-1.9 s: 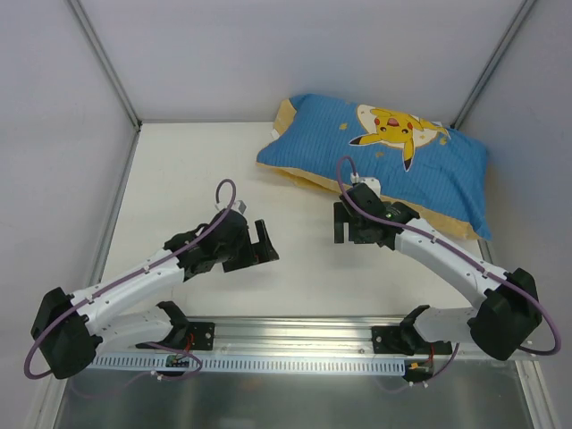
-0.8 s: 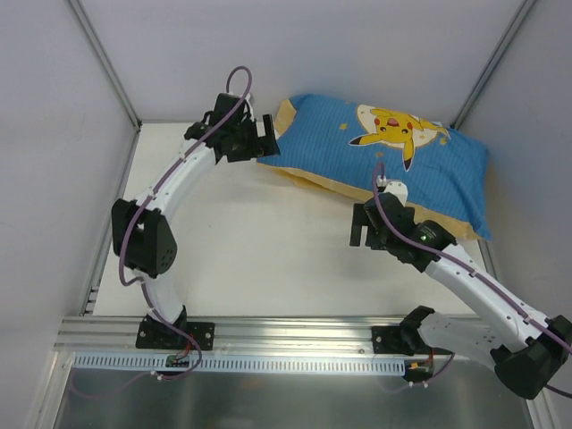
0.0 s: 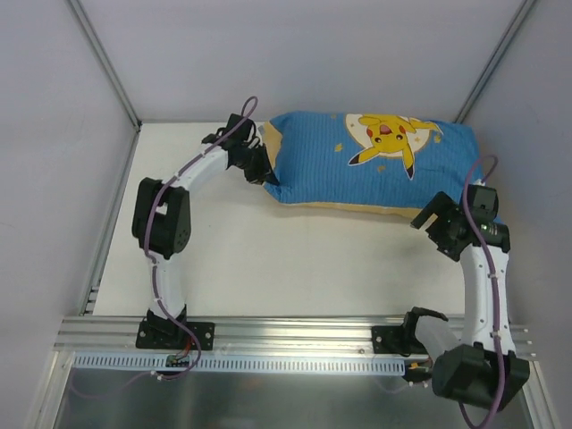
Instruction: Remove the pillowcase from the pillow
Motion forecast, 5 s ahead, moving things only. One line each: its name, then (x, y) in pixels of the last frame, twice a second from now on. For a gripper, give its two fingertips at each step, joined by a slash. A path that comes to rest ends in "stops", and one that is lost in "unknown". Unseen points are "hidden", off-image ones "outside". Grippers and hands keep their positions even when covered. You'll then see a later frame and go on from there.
blue and yellow Pikachu pillowcase: (377, 164) (307, 187) (309, 188) (317, 196) (321, 200) (323, 208) (322, 219) (321, 211) (316, 204) (315, 200) (315, 199)
robot's left gripper: (278, 184)/(279, 184) (220, 195)/(221, 194) (219, 204)/(220, 203) (214, 182)/(215, 182) (206, 176)/(207, 176) (206, 181)/(207, 180) (190, 187)/(192, 186) (208, 152)/(219, 144) (206, 177)/(229, 160) (198, 201)/(221, 184) (199, 228)/(216, 211)
robot's right gripper: (412, 225)/(437, 246) (402, 206)/(417, 229) (410, 199)/(419, 218) (441, 181)/(441, 181) (460, 174)/(460, 174) (457, 179)/(457, 179) (469, 181)/(469, 181) (440, 138)/(454, 152) (393, 156)/(423, 171) (326, 205)/(359, 199) (246, 257)/(270, 230)

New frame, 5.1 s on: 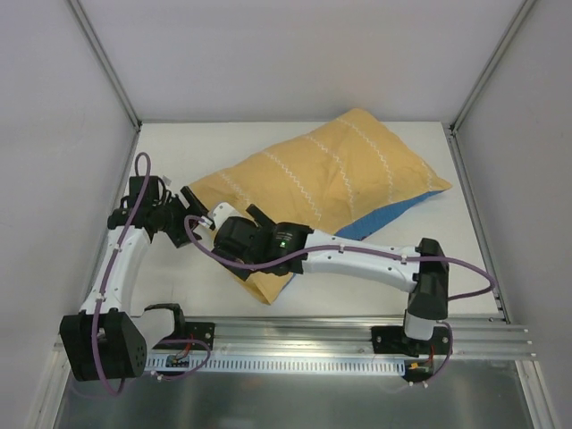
blue and yellow Pikachu pillowcase: (315, 199) (315, 199) (320, 196) (325, 196) (326, 194) (325, 193) (325, 190) (326, 186) (328, 187) (351, 193) (350, 196)
white pillow: hidden hidden (318, 197) (319, 197) (320, 195) (319, 194) (319, 191) (318, 186) (321, 187) (344, 195) (347, 196)
robot's left gripper: (201, 235)/(217, 218) (204, 254)/(214, 243) (207, 251)/(224, 231) (215, 229)/(226, 218) (207, 192)/(207, 191) (194, 188)/(194, 187) (194, 173)/(194, 172) (202, 170)/(211, 152) (207, 185)/(215, 171) (231, 212)/(243, 198) (233, 213)/(245, 200)
robot's right gripper: (241, 259)/(264, 231) (237, 249)/(250, 231) (253, 212)/(253, 212) (266, 201)/(266, 201) (274, 218)/(274, 218) (253, 207)/(253, 207) (249, 199)/(249, 199) (261, 172)/(261, 172) (277, 199)/(277, 199) (302, 219)/(320, 218) (284, 265)/(315, 254)

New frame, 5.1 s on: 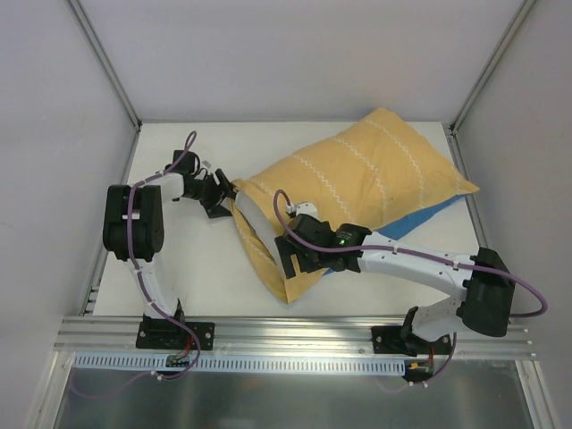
blue and yellow Pikachu pillowcase: (349, 197) (351, 193) (348, 194) (348, 194) (346, 195) (346, 195) (346, 196) (334, 209) (332, 212) (334, 210) (339, 208)
white pillow: (347, 196) (347, 196) (347, 196) (347, 196) (347, 196) (347, 196) (345, 198) (330, 210) stops
robot's left gripper: (233, 213)/(245, 200) (232, 208)/(245, 195) (195, 197)/(213, 180) (242, 245)/(265, 234) (266, 274)/(287, 264) (288, 258)/(303, 250) (293, 251)/(294, 251) (270, 267)/(271, 267) stops
robot's right gripper: (287, 268)/(317, 257) (320, 256)/(322, 256) (322, 249)/(322, 249) (320, 257)/(320, 257) (315, 249)/(315, 249) (316, 248)/(316, 248) (325, 238)/(325, 238) (304, 236)/(329, 225) (248, 234)/(269, 215) (273, 174)/(273, 174) (289, 178)/(290, 177)

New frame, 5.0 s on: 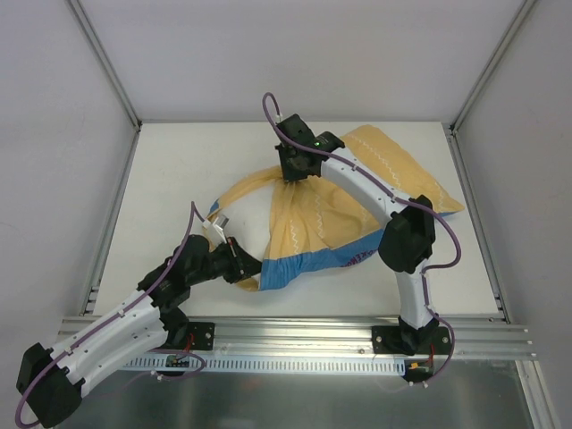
blue and yellow Pikachu pillowcase: (339, 207) (336, 209) (332, 209) (337, 207) (340, 206) (337, 205) (334, 207) (350, 199) (359, 198) (365, 200) (370, 200)
white pillow: (327, 211) (327, 211) (327, 211) (327, 210) (329, 208) (329, 208) (329, 208) (342, 204) (351, 205) (355, 207) (359, 209)
robot's left gripper: (266, 267)/(267, 267) (266, 266)/(267, 265) (266, 263)/(267, 262) (264, 263)/(265, 263) (264, 259)/(265, 259) (264, 255)/(265, 255) (261, 256)/(263, 256) (243, 236)/(261, 230) (235, 225)/(258, 219) (240, 228)/(254, 226) (242, 219)/(243, 219)
robot's right gripper: (290, 178)/(290, 178) (269, 186)/(294, 178) (241, 230)/(252, 223) (277, 227)/(288, 223) (291, 239)/(309, 230) (252, 233)/(279, 218) (249, 231)/(270, 221) (282, 223)/(282, 223) (310, 227)/(311, 227) (326, 225)/(326, 225) (349, 223)/(349, 223)

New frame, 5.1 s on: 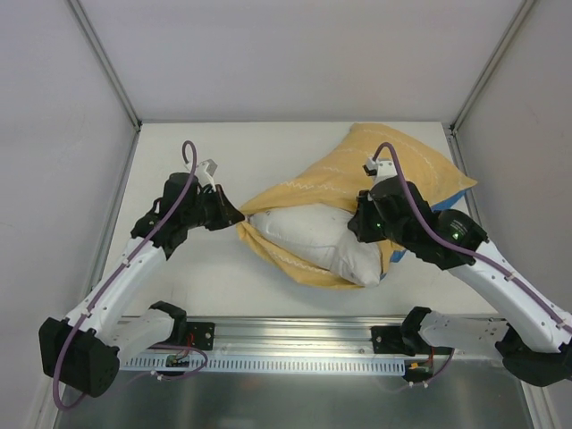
blue and yellow Pikachu pillowcase: (370, 200) (375, 200) (373, 198) (362, 194) (358, 193) (359, 194) (361, 194) (358, 203) (353, 216) stops
white pillow: (359, 209) (363, 212) (358, 207) (345, 194) (344, 194) (344, 195) (343, 195) (325, 198) (321, 215) stops
robot's left gripper: (242, 216)/(243, 216) (259, 204)/(261, 204) (216, 167)/(241, 155) (240, 213)/(266, 200) (263, 230)/(285, 220) (273, 230)/(274, 230) (269, 229)/(270, 229) (239, 214)/(240, 213) (238, 234)/(238, 233) (223, 234)/(241, 218) (206, 216)/(224, 195)
robot's right gripper: (352, 223)/(352, 223) (353, 230)/(354, 230) (327, 224)/(327, 224) (287, 197)/(287, 197) (277, 198)/(277, 198) (274, 188)/(293, 188) (291, 206)/(304, 202) (345, 195)/(345, 195) (321, 227)/(334, 224) (307, 218)/(334, 208) (282, 203)/(310, 189)

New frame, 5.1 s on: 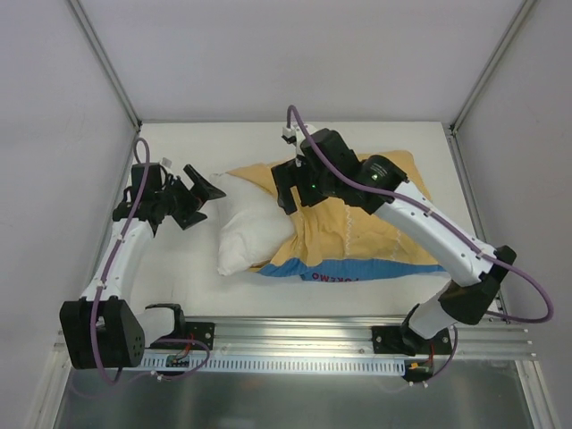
blue and yellow Pikachu pillowcase: (353, 217) (353, 217) (370, 222) (373, 223) (385, 228) (411, 238) (408, 236) (407, 235) (378, 208) (355, 188) (348, 182)
white pillow: (321, 218) (321, 218) (345, 228) (345, 228) (349, 230) (375, 229) (375, 229) (377, 228) (352, 209) (338, 194) (336, 187)
robot's left gripper: (207, 215)/(224, 194) (235, 200)/(239, 196) (256, 217)/(256, 216) (255, 215)/(255, 214) (249, 217)/(249, 217) (248, 197)/(249, 197) (260, 226)/(281, 219) (277, 244)/(297, 241) (278, 242)/(279, 242) (273, 238)/(274, 238) (273, 233)/(274, 232)
robot's right gripper: (280, 202)/(308, 188) (254, 196)/(281, 179) (250, 191)/(275, 175) (268, 185)/(270, 184) (330, 171)/(330, 171) (327, 163)/(359, 161) (366, 220)/(401, 219) (384, 252)/(419, 254) (368, 219)/(395, 220) (337, 213)/(366, 212) (297, 248)/(324, 242)

